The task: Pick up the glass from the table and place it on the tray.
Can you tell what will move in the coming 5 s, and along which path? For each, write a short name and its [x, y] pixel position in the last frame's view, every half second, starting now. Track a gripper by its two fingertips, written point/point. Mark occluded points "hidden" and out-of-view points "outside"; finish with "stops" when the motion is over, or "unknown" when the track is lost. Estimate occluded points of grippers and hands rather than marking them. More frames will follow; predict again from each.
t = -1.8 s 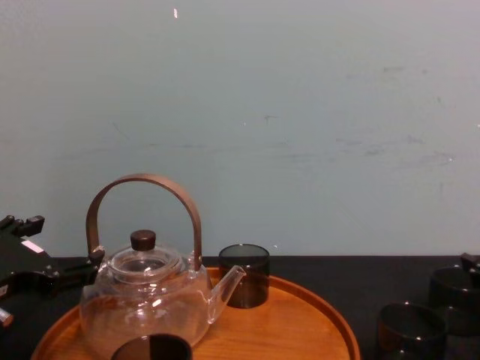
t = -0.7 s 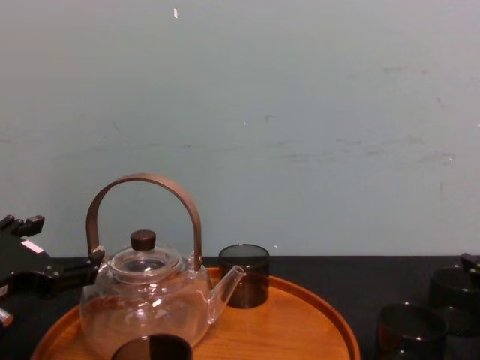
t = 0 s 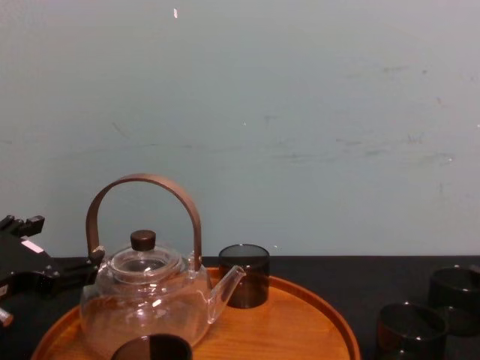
right gripper: [473, 272]/[478, 251] [463, 293]/[478, 270] [450, 316]/[478, 289] [427, 340]/[472, 310] [411, 357]/[466, 324] [405, 358]/[459, 328] [394, 358]/[446, 328] [380, 356]/[429, 324] [370, 351]/[420, 319] stops

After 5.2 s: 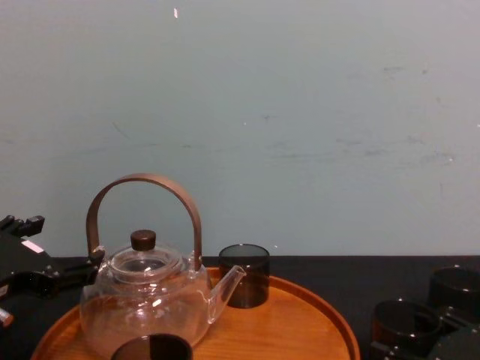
smoked glass cup: [406, 335] [404, 320] [379, 305] [332, 308] [290, 326] [277, 343] [266, 351] stops
right gripper: [371, 350]/[418, 320] [369, 334]/[416, 305] [345, 318]/[390, 286] [296, 320]/[342, 286] [255, 346]/[302, 303] [243, 358]/[289, 320] [233, 358]/[279, 330] [234, 358]/[281, 329] [239, 358]/[290, 332] [278, 358]/[324, 345] [368, 345]/[406, 322]

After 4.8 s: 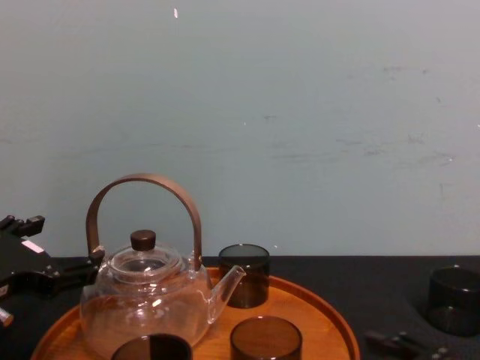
right gripper: [326, 358]/[368, 340] [429, 323]/[461, 295] [464, 316]/[478, 288] [467, 313]/[478, 286] [458, 308]/[478, 282] [448, 303]/[478, 278] [437, 301]/[478, 275] [426, 303]/[477, 278] [422, 303]/[476, 279] stops

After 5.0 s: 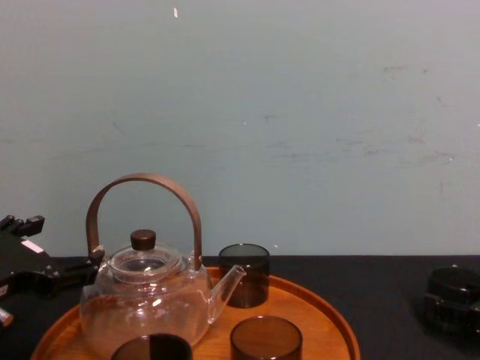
smoked glass cup: [455, 301] [455, 301] [455, 301] [455, 301] [455, 301] [455, 301] [455, 297] [453, 273] [423, 258] [380, 258] [350, 264]
right gripper: [425, 302]/[473, 281] [426, 302]/[470, 283] [426, 302]/[469, 285] [426, 302]/[468, 286] [426, 302]/[468, 286] [426, 302]/[468, 286] [426, 297]/[468, 282] [423, 277]/[465, 261] [392, 264]/[434, 246] [349, 265]/[389, 246] [320, 270]/[359, 252]

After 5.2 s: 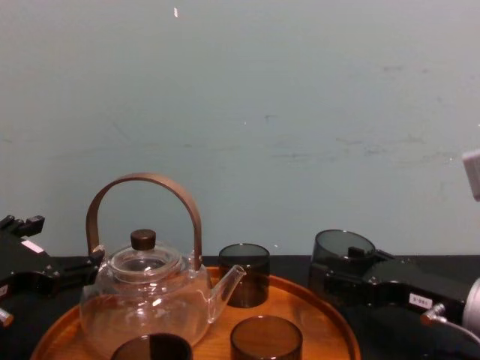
smoked glass cup: [341, 268] [320, 276] [305, 283] [295, 291] [297, 295] [296, 295] [303, 281] [299, 286] [294, 295] [292, 305] [289, 308]
right gripper: [312, 272]/[350, 254] [292, 281]/[329, 263] [277, 290]/[315, 271] [266, 299]/[304, 278] [269, 301]/[306, 281] [268, 301]/[305, 281] [274, 286]/[312, 268] [271, 292]/[308, 273] [265, 301]/[305, 278] [265, 301]/[307, 276] [267, 306]/[309, 281]

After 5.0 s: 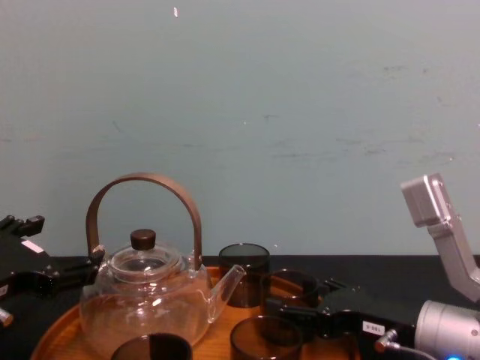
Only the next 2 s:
right gripper: [267, 306]/[309, 281] [296, 307]/[335, 283] [349, 291]/[386, 269] [419, 264]/[453, 246] [457, 250]/[478, 233]

